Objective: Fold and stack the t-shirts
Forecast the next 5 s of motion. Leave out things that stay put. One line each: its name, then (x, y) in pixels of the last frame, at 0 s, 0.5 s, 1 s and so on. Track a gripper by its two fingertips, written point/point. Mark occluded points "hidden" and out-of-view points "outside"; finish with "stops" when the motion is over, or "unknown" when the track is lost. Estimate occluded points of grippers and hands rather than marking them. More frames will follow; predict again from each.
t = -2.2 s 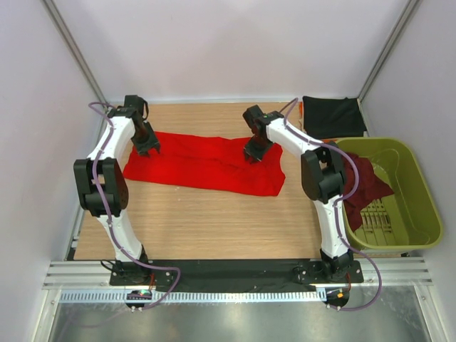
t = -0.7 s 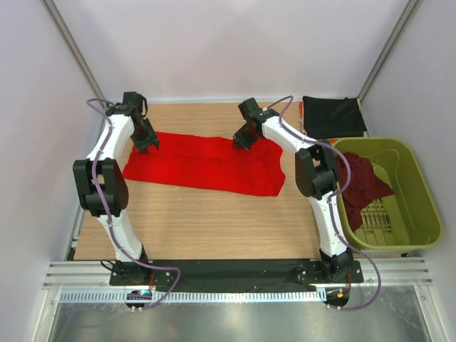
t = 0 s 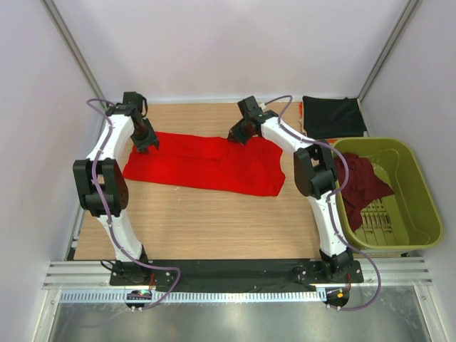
bright red t-shirt: (209, 164) (209, 164) (209, 164) (208, 164) (208, 166) (209, 170) (209, 170) (209, 170) (214, 160) (219, 153) (219, 152)
robot's left gripper: (150, 152)/(157, 149) (150, 152)/(158, 148) (151, 158)/(159, 154) (146, 170)/(153, 166) (144, 175)/(151, 171) (138, 163)/(146, 158) (143, 150)/(151, 144) (125, 154)/(132, 147) (119, 149)/(127, 142) (131, 167)/(140, 161) (136, 176)/(143, 171)
robot's right gripper: (228, 140)/(228, 140) (229, 132)/(233, 136) (262, 167)/(268, 169) (269, 186)/(275, 188) (279, 198)/(279, 198) (279, 187)/(285, 190) (265, 155)/(271, 161) (263, 161)/(267, 167) (268, 145)/(273, 150) (257, 116)/(266, 122) (261, 102)/(270, 109)

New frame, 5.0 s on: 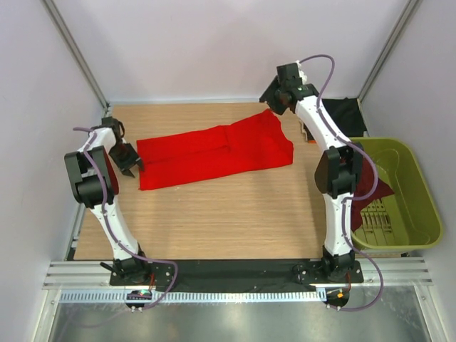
bright red t-shirt: (219, 152) (219, 152) (219, 152) (214, 152) (205, 154) (203, 155) (203, 155) (204, 160) (209, 168) stops
robot's left gripper: (136, 176)/(143, 171) (126, 177)/(135, 171) (154, 138)/(161, 133) (142, 152)/(150, 146) (132, 173)/(142, 167) (145, 165)/(155, 162) (165, 194)/(172, 193) (168, 207)/(175, 206) (188, 222)/(197, 220) (192, 223)/(201, 219) (195, 223)/(204, 219)
robot's right gripper: (261, 102)/(270, 109) (265, 145)/(271, 152) (262, 148)/(268, 154) (261, 147)/(267, 152) (253, 131)/(261, 136) (257, 129)/(265, 134) (268, 128)/(275, 134) (284, 129)/(292, 136) (276, 129)/(284, 137) (271, 138)/(279, 146) (273, 136)/(278, 141)

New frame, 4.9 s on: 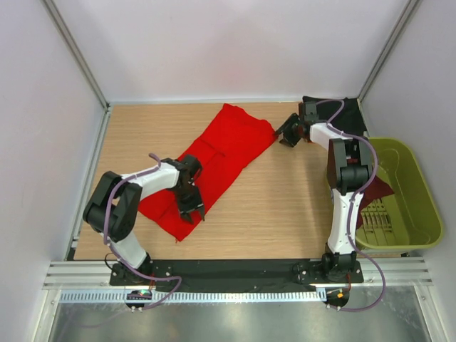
bright red t-shirt: (209, 170) (209, 170) (216, 163) (216, 162) (216, 162) (216, 162) (216, 162) (216, 163) (216, 165) (219, 168) (230, 178)
robot's left gripper: (194, 223)/(203, 219) (198, 221)/(208, 216) (199, 206)/(210, 203) (193, 210)/(204, 208) (167, 176)/(177, 171) (158, 191)/(169, 188) (150, 196)/(163, 194) (155, 196)/(161, 195) (160, 198)/(160, 198) (166, 204)/(166, 204) (184, 220)/(192, 216)
robot's right gripper: (274, 135)/(280, 142) (275, 133)/(275, 133) (277, 120)/(278, 121) (272, 127)/(278, 132) (207, 193)/(208, 193) (198, 225)/(198, 225) (204, 232)/(205, 232) (210, 214)/(216, 216) (207, 230)/(214, 232) (220, 232)/(220, 232) (260, 241)/(260, 241)

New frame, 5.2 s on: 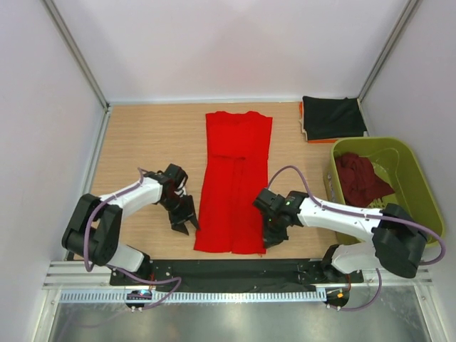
bright red t-shirt: (236, 182) (236, 184) (237, 185) (237, 184) (237, 183) (238, 179) (239, 180) (239, 181) (240, 180) (240, 178) (240, 169)
robot's left gripper: (189, 233)/(199, 228) (194, 244)/(202, 240) (195, 248)/(198, 246) (201, 245)/(201, 245) (211, 221)/(211, 221) (203, 213)/(207, 211) (205, 247)/(211, 244) (204, 255)/(210, 252) (207, 254)/(207, 254) (213, 236)/(213, 236) (211, 191)/(211, 191)
robot's right gripper: (266, 247)/(266, 247) (267, 247)/(267, 247) (269, 249)/(269, 249) (270, 249)/(270, 249) (267, 233)/(267, 233) (265, 213)/(265, 213) (273, 225)/(273, 225) (275, 228)/(275, 228) (274, 229)/(274, 229) (275, 228)/(275, 228) (269, 195)/(269, 195)

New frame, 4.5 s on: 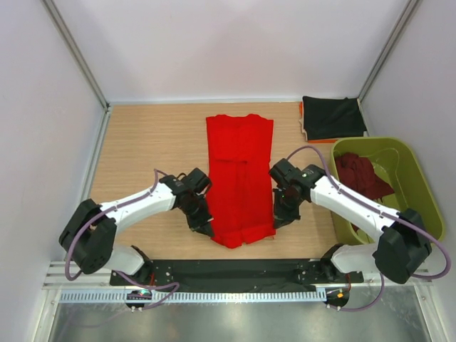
bright red t-shirt: (240, 178) (240, 168) (239, 159) stops
robot's left gripper: (213, 235)/(213, 235) (212, 187)/(212, 187) (216, 157)/(216, 157) (212, 151)/(212, 151) (204, 145)/(209, 141) (213, 155)/(216, 154) (212, 151)/(215, 148) (196, 163)/(202, 160) (202, 189)/(208, 185) (202, 195)/(206, 192) (202, 195)/(207, 193)
robot's right gripper: (275, 227)/(275, 227) (269, 192)/(269, 192) (267, 165)/(267, 165) (268, 155)/(268, 155) (265, 145)/(269, 147) (260, 159)/(261, 160) (267, 153)/(268, 154) (266, 157)/(273, 160) (269, 188)/(278, 192) (271, 196)/(278, 198) (268, 196)/(275, 199)

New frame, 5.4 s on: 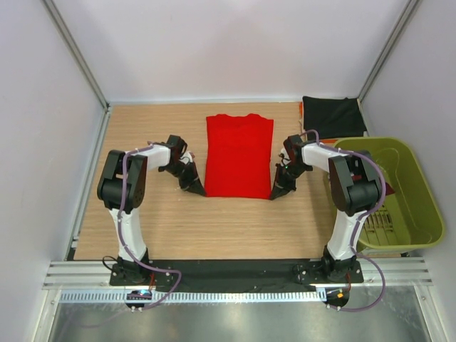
bright red t-shirt: (239, 156) (239, 166) (241, 172) (241, 172) (241, 172) (241, 172) (242, 167) (242, 159) (240, 149) (241, 138) (241, 134)
robot's left gripper: (206, 194)/(206, 194) (203, 209)/(203, 209) (201, 215)/(207, 211) (206, 219)/(212, 215) (211, 219)/(212, 218) (211, 210)/(211, 210) (210, 207)/(210, 207) (210, 164)/(210, 164) (214, 123)/(214, 123) (222, 104)/(222, 104) (215, 107)/(216, 103)
robot's right gripper: (271, 199)/(271, 199) (277, 209)/(277, 209) (275, 213)/(282, 215) (275, 212)/(281, 214) (277, 215)/(279, 216) (277, 210)/(277, 210) (282, 208)/(282, 208) (275, 168)/(275, 168) (270, 133)/(270, 133) (269, 120)/(269, 120) (271, 116)/(276, 119)

